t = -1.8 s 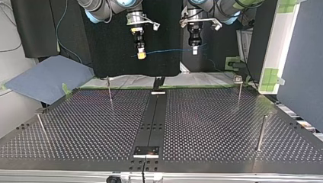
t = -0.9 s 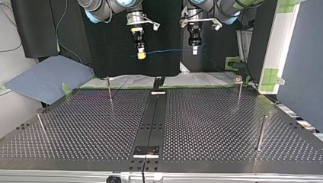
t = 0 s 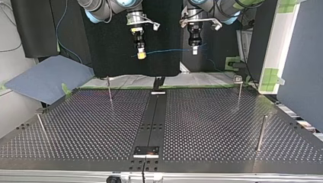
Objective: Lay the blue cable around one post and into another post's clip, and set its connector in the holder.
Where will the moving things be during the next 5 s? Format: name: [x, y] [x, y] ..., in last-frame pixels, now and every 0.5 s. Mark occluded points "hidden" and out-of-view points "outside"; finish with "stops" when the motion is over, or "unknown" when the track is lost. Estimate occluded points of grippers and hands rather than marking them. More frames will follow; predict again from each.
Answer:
robot's right gripper: [142, 55] [142, 55] [142, 55] [142, 55] [142, 55] [142, 55] [142, 55] [143, 55] [149, 49] stops

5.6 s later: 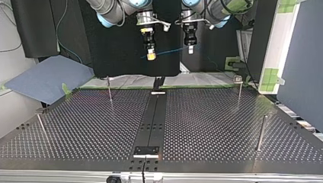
blue cable: [183, 49] [182, 54] [184, 58] [187, 63] [193, 69] [199, 76] [207, 85] [214, 94] [224, 103] [231, 112] [238, 118]
robot's left gripper: [190, 52] [195, 56] [199, 64] [207, 69] [219, 75] [237, 81] [251, 91] [266, 102] [284, 122] [300, 133] [314, 144]
robot's right gripper: [152, 55] [147, 62] [148, 63] [152, 66] [150, 73] [153, 81] [157, 88] [161, 95] [164, 102] [171, 108] [171, 109]

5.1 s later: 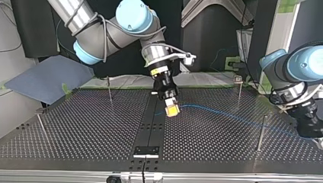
blue cable: [241, 119] [245, 120] [240, 127] [231, 126] [225, 124] [222, 123] stops
robot's left gripper: [321, 146] outside [307, 146] [291, 142] [283, 141] [283, 137] [276, 135] [281, 137] [277, 132] [273, 130] [266, 132]
robot's right gripper: [173, 109] [179, 113] [176, 121] [168, 123] [165, 119] [161, 118] stops

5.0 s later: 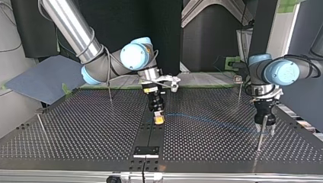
blue cable: [222, 124] [220, 124] [216, 122] [211, 119] [206, 116] [201, 113] [199, 110] [197, 107] [195, 101] stops
robot's left gripper: [266, 132] [264, 128] [267, 122] [272, 122] [269, 123] [267, 123] stops
robot's right gripper: [160, 117] [157, 117] [147, 112] [139, 105] [129, 98] [116, 91] [102, 85] [89, 76] [90, 64] [91, 68] [89, 70]

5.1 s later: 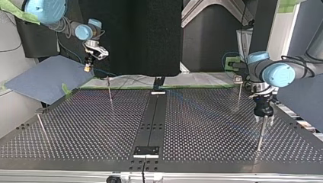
robot's left gripper: [265, 122] [265, 122] [264, 122] [264, 122] [264, 119] [266, 114] [269, 112] [272, 105] [293, 112] [313, 122] [302, 114]
robot's right gripper: [89, 68] [89, 65] [84, 68] [83, 72] [83, 73] [84, 73] stops

